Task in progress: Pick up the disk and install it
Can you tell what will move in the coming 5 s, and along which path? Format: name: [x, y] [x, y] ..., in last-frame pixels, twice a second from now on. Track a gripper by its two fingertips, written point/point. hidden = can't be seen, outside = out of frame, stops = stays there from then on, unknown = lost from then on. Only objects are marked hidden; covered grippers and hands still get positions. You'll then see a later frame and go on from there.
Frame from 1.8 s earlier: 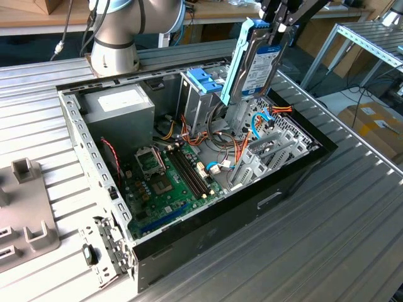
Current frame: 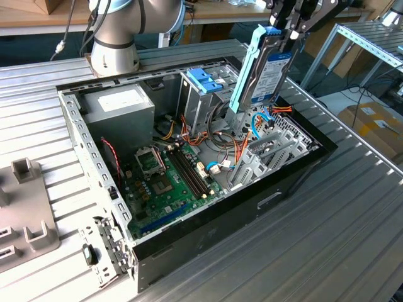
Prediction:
hard disk in blue caddy: [267, 67] [270, 70] [272, 72] [276, 75] [280, 78] [283, 82] [287, 86] [290, 89] [290, 91] [290, 93] [290, 94]
gripper: [275, 42]/[285, 50] [276, 43]/[286, 51] [280, 46]/[291, 54] [285, 50]/[296, 58] [291, 54]/[302, 62] [292, 55]/[304, 64] [297, 59]/[308, 67] [301, 62]/[313, 71] stops

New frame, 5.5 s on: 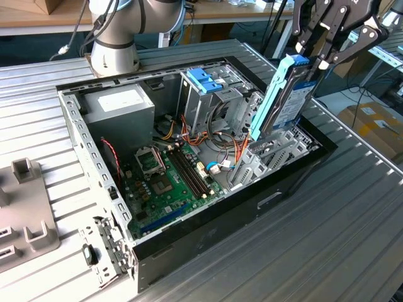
hard disk in blue caddy: [290, 96] [288, 102] [289, 103] [290, 106] [290, 108] stops
gripper: [300, 69]/[311, 78] [298, 74]/[309, 83] [300, 76]/[311, 85] [301, 80]/[312, 89] [301, 81]/[312, 90] [300, 82]/[311, 91] stops

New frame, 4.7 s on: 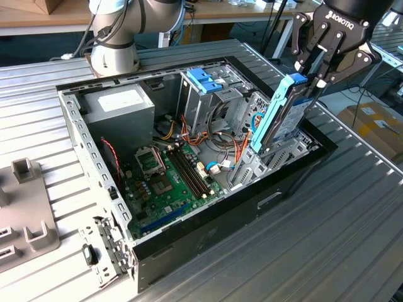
hard disk in blue caddy: [290, 111] [290, 111] [290, 111] [289, 113] [288, 115] [285, 118] [283, 122] [280, 126] [278, 130] [276, 133] [273, 137]
gripper: [299, 85]/[310, 94] [299, 85]/[310, 94] [299, 85]/[310, 94] [299, 85]/[310, 94] [296, 89]/[307, 98] [293, 95]/[304, 103] [290, 100]/[300, 109] [287, 106]/[297, 114] [286, 107]/[296, 116] [285, 109]/[295, 118] [282, 114]/[291, 123]

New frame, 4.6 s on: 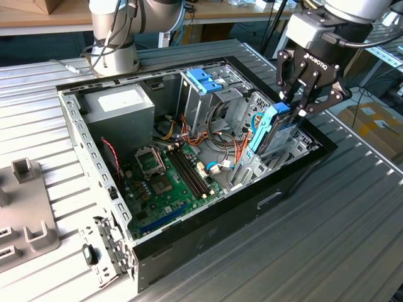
hard disk in blue caddy: [275, 134] [273, 138] [270, 141] [268, 145] [266, 148] [265, 149] [263, 153] [260, 159] stops
gripper: [284, 110]/[294, 119] [282, 115]/[291, 123] [279, 119]/[288, 128] [277, 123]/[286, 132] [274, 127]/[283, 136] [274, 127]/[283, 136] [273, 126]/[284, 137] [272, 127]/[284, 138] stops

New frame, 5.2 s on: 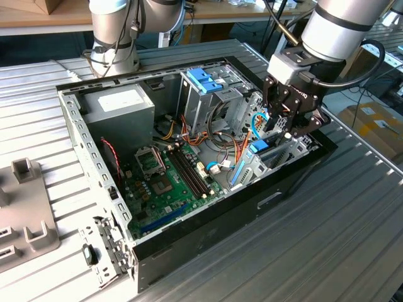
gripper: [271, 129]/[282, 140] [271, 128]/[282, 140] [271, 128]/[283, 139] [271, 128]/[283, 139] [270, 126]/[281, 137] [267, 123]/[278, 134] [264, 120]/[275, 131] [263, 120]/[274, 131] stops

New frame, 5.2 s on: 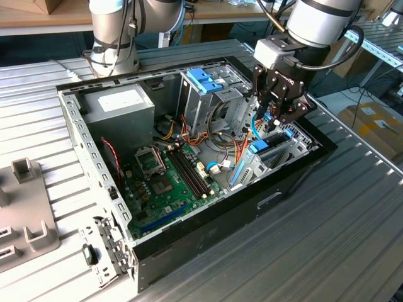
gripper: [261, 117]/[272, 128] [262, 115]/[273, 125] [264, 114]/[275, 125] [267, 112]/[278, 123] [269, 111]/[280, 121] [271, 109]/[282, 120] [273, 109]/[285, 119] [274, 108]/[285, 118] [276, 107]/[287, 117] [277, 105]/[289, 115] [278, 102]/[290, 112]

